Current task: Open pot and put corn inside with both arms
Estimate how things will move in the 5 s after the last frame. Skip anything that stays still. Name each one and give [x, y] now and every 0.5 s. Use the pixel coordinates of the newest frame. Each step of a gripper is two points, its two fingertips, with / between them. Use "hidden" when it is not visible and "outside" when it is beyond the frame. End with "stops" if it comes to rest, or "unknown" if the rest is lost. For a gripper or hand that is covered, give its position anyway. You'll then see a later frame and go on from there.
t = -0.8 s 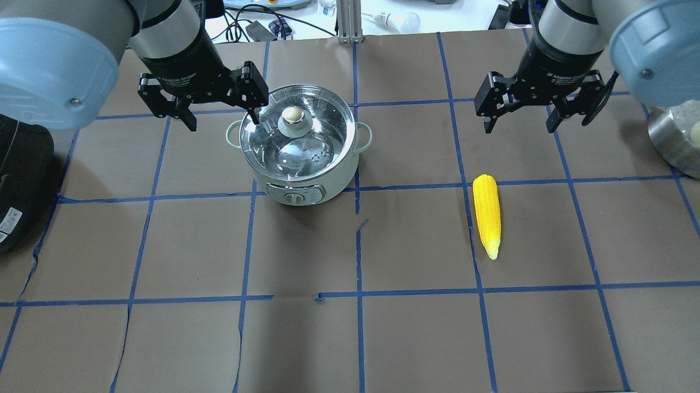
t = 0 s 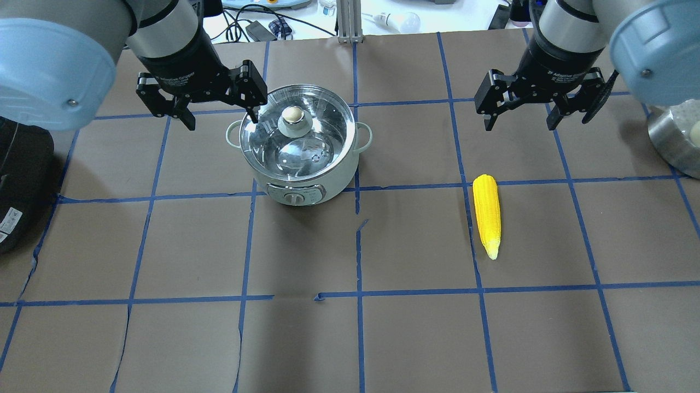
glass pot lid: [297, 132] [297, 132] [297, 132] [297, 132] [297, 132] [297, 132] [297, 132] [297, 132] [297, 132] [296, 132] [270, 114]
robot's left gripper: [197, 126]/[254, 119] [197, 126]/[254, 119] [197, 126]/[254, 119] [197, 127]/[254, 120] [196, 126]/[253, 120] [202, 125]/[258, 121] [233, 114]/[280, 111] [266, 107]/[309, 103] [274, 113]/[313, 111] [280, 117]/[304, 116] [273, 99]/[296, 98]
robot's right gripper: [489, 127]/[547, 126] [491, 126]/[549, 125] [491, 126]/[548, 126] [489, 127]/[546, 127] [493, 129]/[549, 128] [498, 126]/[552, 124] [491, 140]/[539, 140] [483, 175]/[526, 179] [467, 193]/[507, 198] [465, 201]/[502, 205] [473, 203]/[492, 205]

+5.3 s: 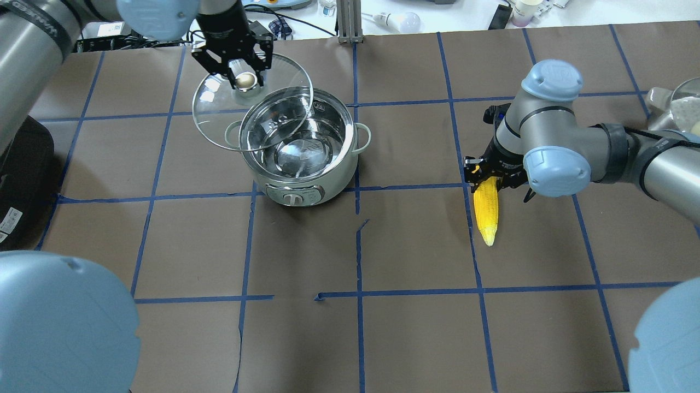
glass pot lid: [253, 102] [183, 113] [150, 147] [156, 178] [158, 190] stops
yellow corn cob: [486, 203] [452, 149] [378, 108] [321, 117] [308, 132] [308, 143] stops
robot's left gripper: [235, 86]/[258, 83] [160, 96]/[183, 94] [134, 132]/[154, 131] [140, 168]/[159, 169] [140, 177]/[160, 177] [124, 165]/[162, 166] [126, 116]/[174, 118] [156, 101]/[212, 104] [166, 109]/[222, 111] stops
robot's right gripper: [474, 190]/[492, 192] [444, 127]/[463, 131] [372, 92]/[388, 94] [312, 99]/[327, 99] [290, 115]/[312, 115] [301, 105]/[344, 104] [374, 79]/[421, 81] [460, 83]/[512, 83] [477, 111]/[532, 111] [482, 117]/[538, 119] [484, 113]/[541, 114]

